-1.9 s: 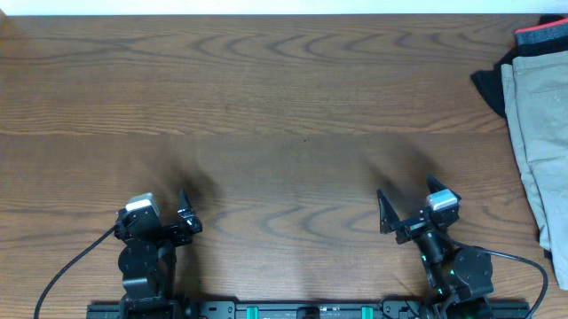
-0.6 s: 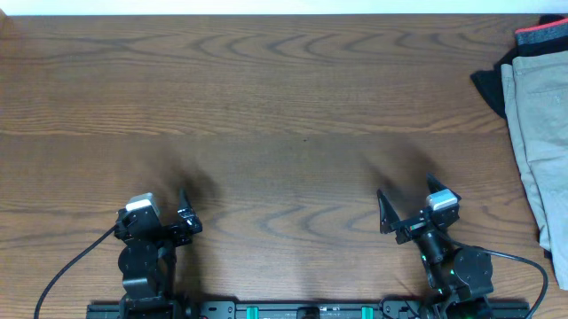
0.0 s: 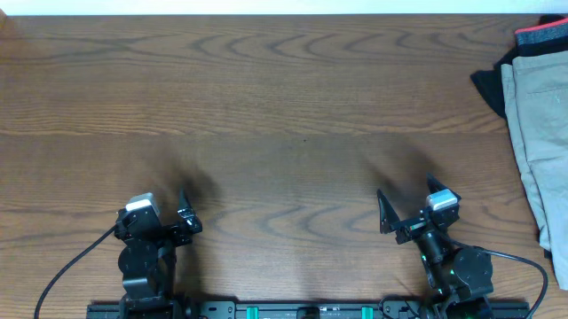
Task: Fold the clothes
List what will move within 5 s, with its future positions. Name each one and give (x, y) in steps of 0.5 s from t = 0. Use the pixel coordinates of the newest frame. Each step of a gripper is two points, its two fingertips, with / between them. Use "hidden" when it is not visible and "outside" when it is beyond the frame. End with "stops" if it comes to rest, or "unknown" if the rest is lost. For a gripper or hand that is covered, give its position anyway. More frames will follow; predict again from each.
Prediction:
robot's left gripper: (140, 203)/(184, 191) (155, 198)/(198, 192) (150, 184)/(196, 180) (144, 149)/(190, 139) (163, 146)/(206, 139) (165, 128)/(208, 120) (175, 123)/(216, 115) stops
robot's right gripper: (379, 191)/(424, 175) (379, 188)/(423, 169) (383, 182)/(428, 166) (381, 136)/(427, 132) (365, 117)/(405, 117) (446, 74)/(490, 89) (497, 82)/(535, 103) (502, 107)/(535, 124) (510, 114)/(546, 126) (501, 123)/(538, 129) (524, 133)/(527, 134)

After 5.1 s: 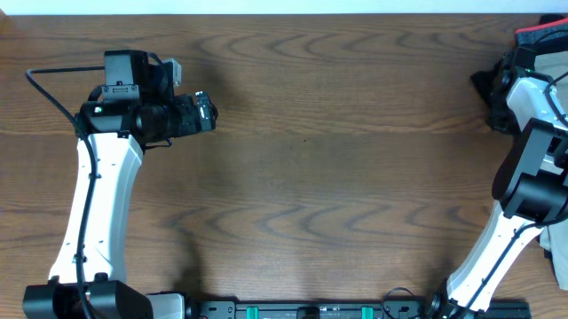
light khaki shorts: (547, 156) (547, 146) (451, 126) (382, 123) (376, 122) (378, 122) (378, 122) (368, 125) (322, 130) (305, 126) (302, 124)
robot's left gripper: (176, 120)/(216, 112) (175, 120)/(216, 112) (144, 109)/(188, 100) (137, 118)/(182, 107) (173, 114)/(213, 105) (227, 109)/(263, 107) (271, 93)/(278, 92) (268, 116)/(271, 115) (200, 135)/(201, 134) (149, 141)/(151, 140) (159, 139)/(182, 132)
robot's right gripper: (525, 133)/(527, 133) (545, 90)/(545, 90) (403, 65)/(403, 65) (312, 103)/(312, 103) (330, 114)/(351, 107) (354, 112)/(374, 111) (370, 116)/(375, 116) (373, 122)/(376, 122) (390, 126)/(395, 127) (396, 133)/(399, 134) (386, 124)/(395, 125)

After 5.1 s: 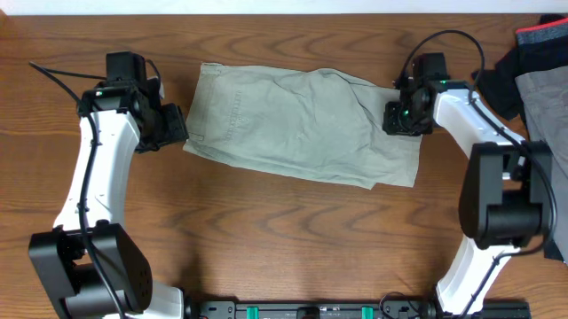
light khaki shorts: (302, 124) (302, 124) (302, 124) (300, 125) (293, 127) (291, 128) (293, 131) (308, 139) (324, 147) (321, 151) (312, 142)
robot's left gripper: (159, 138)/(184, 131) (172, 135)/(195, 128) (184, 132)/(198, 128) (194, 131)/(195, 131) (179, 123)/(180, 122) (178, 123)/(179, 123) (178, 125)/(179, 124) (169, 126)/(170, 126) (148, 142)/(150, 142) (93, 139)/(94, 139) (94, 99)/(96, 99)
robot's right gripper: (384, 127)/(393, 128) (382, 135)/(394, 136) (389, 145)/(402, 147) (394, 149)/(407, 151) (401, 170)/(417, 175) (387, 171)/(392, 173) (391, 169)/(391, 169) (454, 111)/(454, 111) (497, 92)/(497, 92) outside (565, 48)/(565, 48)

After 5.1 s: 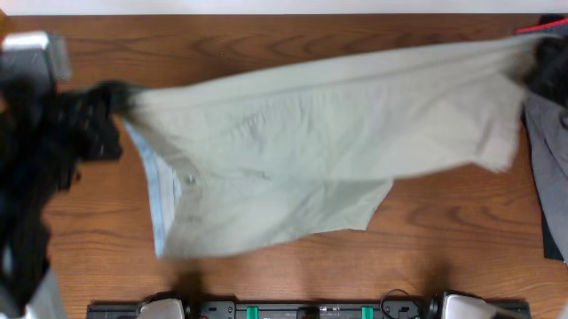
light khaki shorts: (311, 140) (294, 124) (298, 115) (315, 146) (295, 139) (274, 120) (270, 122) (268, 122) (268, 122) (268, 123) (256, 135)
robot's left gripper: (103, 84)/(105, 84) (123, 64)/(125, 64) (121, 80)/(122, 80) (58, 141)/(61, 141) (96, 55)/(98, 55) (122, 73)/(151, 67) (91, 94)/(127, 86) (110, 142)/(145, 131) (148, 177)/(176, 166) (158, 180)/(176, 173) (147, 211)/(148, 210)
robot's right gripper: (538, 39)/(538, 39) (456, 22)/(456, 22) (458, 38)/(458, 38) outside (481, 2)/(481, 2) (386, 22)/(406, 27) (402, 74)/(422, 79) (398, 90)/(416, 93) (397, 89)/(415, 92) (397, 87)/(415, 89) (395, 91)/(413, 93)

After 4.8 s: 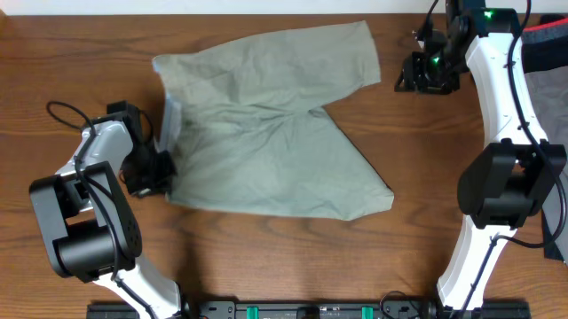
light khaki shorts: (268, 124) (239, 152) (239, 152) (242, 143) (247, 135) (247, 142) (247, 142) (247, 143) (256, 142) stops
robot's left gripper: (167, 193)/(168, 193) (128, 211)/(129, 210) (128, 209)/(129, 208) (130, 207)/(131, 206) (132, 205)/(133, 204) (130, 205)/(131, 205) (130, 205)/(131, 204) (130, 205)/(131, 204) (130, 203)/(131, 202) (126, 207)/(132, 201) (125, 207)/(132, 201)
robot's right gripper: (396, 88)/(415, 90) (364, 132)/(379, 132) (325, 193)/(336, 188) (332, 178)/(332, 178) (328, 158)/(336, 151) (342, 154)/(362, 145) (340, 160)/(357, 157) (339, 165)/(339, 165) (382, 97)/(402, 92) (367, 151)/(391, 149) (340, 208)/(363, 209)

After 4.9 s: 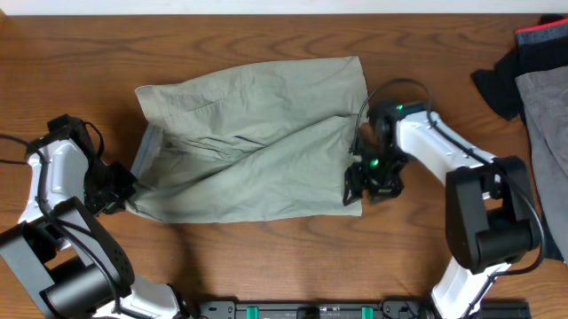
light khaki shorts: (256, 142) (256, 142) (256, 138) (268, 121) (304, 125) (317, 136) (313, 125) (307, 107) (300, 90) (317, 80) (324, 84)
robot's left gripper: (125, 207)/(132, 201) (126, 206)/(133, 200) (131, 208)/(133, 207) (137, 183)/(138, 183) (122, 156)/(123, 156) (119, 153)/(120, 153) (109, 60)/(110, 60) (108, 70)/(110, 70) (131, 0)/(132, 1) outside (177, 103)/(178, 103)
robot's right gripper: (344, 204)/(367, 204) (335, 212)/(355, 215) (359, 205)/(359, 205) (416, 136)/(416, 136) (457, 79)/(457, 79) (487, 66)/(487, 66) (503, 7)/(503, 7) outside outside outside (455, 79)/(455, 79)

